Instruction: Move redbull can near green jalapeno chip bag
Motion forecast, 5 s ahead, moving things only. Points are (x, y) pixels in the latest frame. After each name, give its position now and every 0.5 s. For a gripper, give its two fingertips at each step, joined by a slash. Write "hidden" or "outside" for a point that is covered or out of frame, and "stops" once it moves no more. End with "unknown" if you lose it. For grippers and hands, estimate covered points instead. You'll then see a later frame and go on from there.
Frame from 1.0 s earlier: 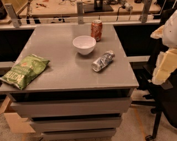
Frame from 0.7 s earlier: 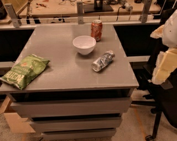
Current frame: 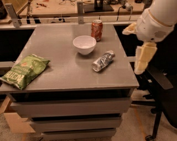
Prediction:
silver Red Bull can: (103, 61) (103, 61) (103, 61) (103, 61) (104, 62) (104, 63) (105, 64) (105, 60) (104, 55) (92, 55) (76, 56)
robot gripper with yellow fingers: (123, 33)/(138, 73) (113, 36)/(130, 72) (102, 40)/(122, 71) (96, 45)/(116, 71) (97, 50)/(113, 72) (98, 56)/(110, 73) (99, 59)/(106, 71) (98, 56)/(105, 68) (97, 51)/(104, 63) (85, 51)/(92, 64) (70, 52)/(77, 64)

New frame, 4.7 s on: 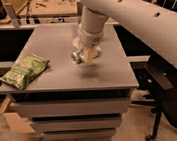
silver Red Bull can: (86, 55) (71, 56) (66, 56) (60, 60) (53, 65) (47, 69) (49, 72) (50, 71) (50, 71) (50, 72) (50, 72)
robot gripper with yellow fingers: (80, 51)/(87, 64) (64, 52)/(72, 64) (59, 53)/(67, 65) (54, 57)/(62, 69) (48, 61)/(55, 74) (42, 66)/(50, 78) (43, 68)/(50, 80) (45, 68)/(52, 80) (45, 68)/(52, 80) (43, 66)/(54, 82) (36, 60)/(60, 86)

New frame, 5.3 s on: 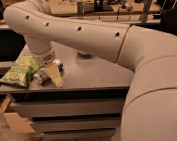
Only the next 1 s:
robot gripper with yellow fingers: (36, 60)/(60, 86) (42, 54)/(65, 82) (54, 47)/(75, 77)

